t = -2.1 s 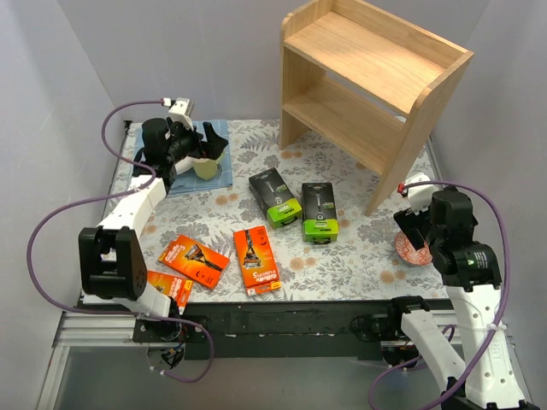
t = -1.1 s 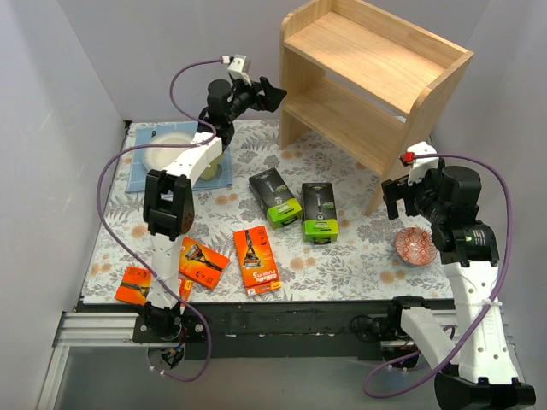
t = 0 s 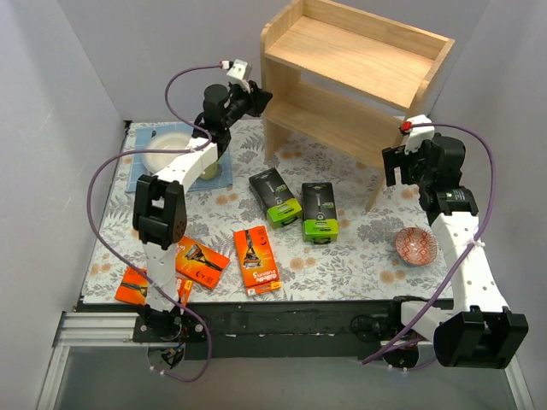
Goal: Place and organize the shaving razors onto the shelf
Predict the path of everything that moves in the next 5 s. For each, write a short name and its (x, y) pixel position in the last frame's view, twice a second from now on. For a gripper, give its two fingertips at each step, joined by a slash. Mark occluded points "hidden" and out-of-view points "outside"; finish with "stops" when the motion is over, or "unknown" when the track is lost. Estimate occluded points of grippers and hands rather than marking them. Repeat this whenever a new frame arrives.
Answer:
wooden shelf: (350, 97) (336, 92) stops
robot's left gripper: (268, 93)/(272, 94) (251, 111)/(269, 119) (244, 126)/(269, 139) (243, 197)/(263, 203) (282, 225)/(299, 234) (302, 249)/(312, 247) (308, 246)/(317, 241) (317, 239)/(317, 238) (315, 242)/(316, 241) (327, 235)/(328, 235) (330, 240)/(331, 240)
robot's right gripper: (386, 167)/(416, 157) (384, 147)/(412, 138) (384, 154)/(415, 146) (366, 194)/(390, 185) (341, 219)/(359, 215) (339, 231)/(357, 229) (339, 240)/(357, 240) (333, 245)/(347, 253) (339, 231)/(348, 249) (339, 224)/(347, 243) (340, 212)/(345, 232)

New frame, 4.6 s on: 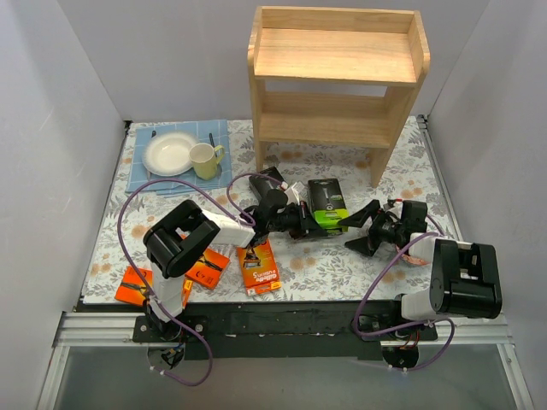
black and green razor box: (328, 207) (330, 209) (332, 199) (337, 167) (346, 143) (352, 128) (356, 124) (356, 123) (356, 122) (355, 118) (355, 115)
robot's left gripper: (327, 235)/(328, 235) (330, 240)/(331, 240) (320, 243)/(335, 249) (300, 230)/(316, 249) (326, 211)/(326, 212) (337, 168)/(338, 168) (339, 156)/(340, 157) (329, 164)/(330, 165) (323, 161)/(324, 162) (325, 156)/(326, 157) (314, 174)/(316, 174)
robot's right gripper: (339, 221)/(346, 241) (339, 212)/(344, 232) (338, 218)/(343, 227) (349, 171)/(355, 176) (353, 150)/(358, 158) (356, 142)/(361, 154) (361, 137)/(370, 154) (375, 152)/(375, 152) (364, 149)/(364, 149) (366, 141)/(366, 141) (367, 140)/(367, 140)

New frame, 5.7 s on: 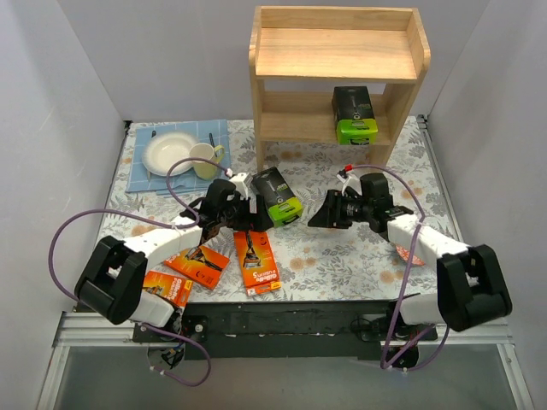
black and green razor box: (276, 196) (276, 196) (275, 196) (275, 196) (274, 196) (273, 196) (273, 196) (270, 205) (281, 182) (296, 149) (302, 129)
robot's left gripper: (251, 221)/(273, 223) (253, 215)/(271, 210) (259, 218)/(274, 209) (261, 217)/(274, 207) (259, 223)/(274, 207) (262, 225)/(273, 202) (269, 221)/(277, 205) (262, 228)/(267, 218) (267, 212)/(274, 209) (284, 166)/(291, 161) (285, 154)/(293, 147)
robot's right gripper: (308, 223)/(318, 223) (298, 211)/(306, 215) (296, 209)/(303, 214) (293, 216)/(298, 218) (293, 214)/(293, 214) (285, 215)/(285, 215) (283, 215)/(283, 215) (287, 213)/(294, 215) (329, 207)/(338, 205) (336, 212)/(345, 208) (337, 210)/(345, 207)

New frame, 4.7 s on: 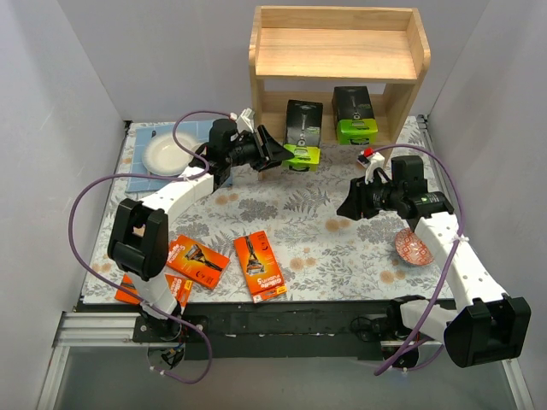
black and green razor box: (303, 135) (302, 128) (303, 129) (303, 129) (303, 128) (301, 122) (300, 115) (300, 111) stops
robot's left gripper: (286, 160)/(293, 155) (286, 153)/(293, 146) (284, 153)/(296, 141) (283, 150)/(296, 138) (283, 150)/(296, 138) (281, 148)/(296, 137) (278, 143)/(294, 133) (272, 152)/(290, 143) (251, 159)/(273, 158) (265, 174)/(266, 174) (280, 148)/(281, 148)
robot's right gripper: (337, 211)/(345, 207) (337, 209)/(345, 206) (332, 206)/(340, 203) (323, 177)/(325, 176) (303, 164)/(303, 164) (304, 153)/(304, 153) (304, 145)/(304, 145) (303, 139)/(304, 138) (318, 158)/(328, 154) (380, 169)/(380, 169) (362, 160)/(362, 160)

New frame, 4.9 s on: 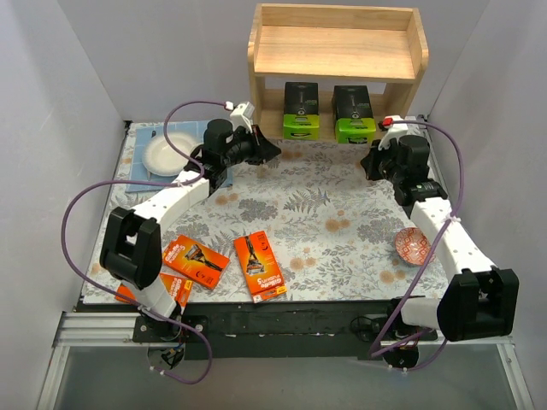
orange razor pack: (260, 266) (260, 266) (260, 266) (260, 266) (260, 266) (260, 266) (260, 266) (265, 265) (264, 240) (263, 230) (263, 230)
robot's left gripper: (279, 150)/(280, 150) (289, 132)/(290, 131) (288, 132)/(289, 132) (254, 172)/(267, 176) (241, 183)/(254, 186) (238, 185)/(256, 189) (232, 242)/(250, 236) (244, 257)/(253, 250) (246, 227)/(256, 219) (235, 240)/(248, 228) (241, 246)/(252, 235)
robot's right gripper: (363, 161)/(363, 161) (350, 142)/(350, 142) (349, 140)/(349, 140) (354, 153)/(354, 153) (349, 139)/(349, 139) (346, 147)/(349, 145) (292, 241)/(301, 229) (271, 262)/(281, 255) (271, 229)/(278, 227) (284, 231)/(295, 226) (285, 256)/(295, 254)

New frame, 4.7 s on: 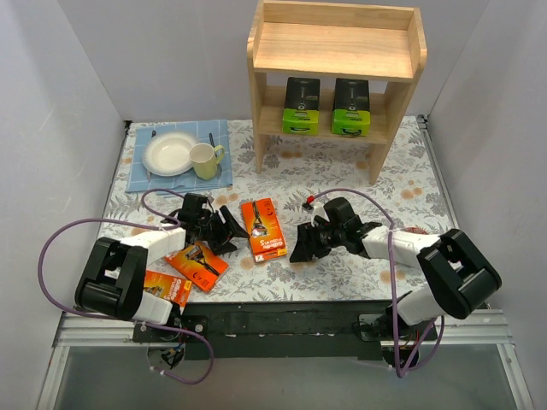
orange razor pack: (263, 230) (262, 230) (266, 227) (270, 223) (273, 220) (275, 161) (276, 101) (278, 45) (277, 47) stops
robot's left gripper: (236, 248)/(249, 236) (241, 246)/(253, 234) (246, 252)/(259, 233) (254, 255)/(262, 238) (258, 237)/(261, 233) (260, 213)/(263, 212) (254, 85)/(257, 82) (262, 74)/(263, 67) (262, 73)/(264, 59) (255, 88)/(258, 76) (260, 82)/(260, 81)
robot's right gripper: (290, 259)/(300, 255) (281, 250)/(288, 250) (282, 249)/(282, 249) (278, 246)/(278, 246) (283, 245)/(289, 246) (317, 228)/(326, 226) (329, 232)/(329, 232) (336, 236)/(336, 236) (338, 237)/(338, 237) stops

